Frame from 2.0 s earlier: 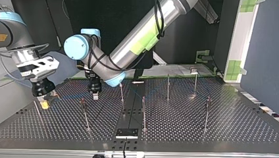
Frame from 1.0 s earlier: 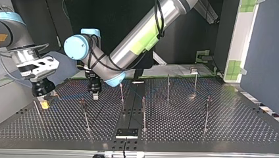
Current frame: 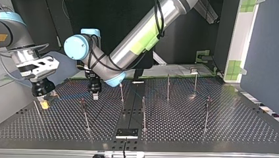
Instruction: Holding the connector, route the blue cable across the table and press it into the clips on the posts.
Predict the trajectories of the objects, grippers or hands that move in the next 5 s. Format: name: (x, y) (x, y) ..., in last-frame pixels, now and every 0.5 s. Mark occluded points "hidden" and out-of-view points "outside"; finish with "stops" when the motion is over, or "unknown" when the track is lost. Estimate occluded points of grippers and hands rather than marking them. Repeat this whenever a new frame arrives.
blue cable: (133, 90) (133, 90) (133, 90) (133, 90) (134, 92) (135, 94) (136, 95) (137, 94) (137, 94) (135, 92) (134, 92)
small cable connector: (50, 100) (50, 100) (50, 100) (50, 100) (57, 97) (66, 93) (67, 92) (67, 90) (68, 91) (60, 96) (61, 103)
robot's left gripper: (96, 99) (96, 99) (96, 99) (96, 99) (97, 95) (99, 93) (105, 98) (106, 101) stops
robot's right gripper: (51, 102) (51, 102) (51, 102) (51, 102) (60, 99) (70, 94) (64, 96) (64, 93) (68, 93) (61, 98) (60, 105)

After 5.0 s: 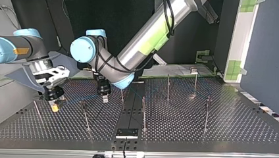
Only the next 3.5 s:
small cable connector: (61, 103) (63, 106) (65, 109) (66, 111) stops
robot's right gripper: (60, 105) (64, 108) (66, 114) stops

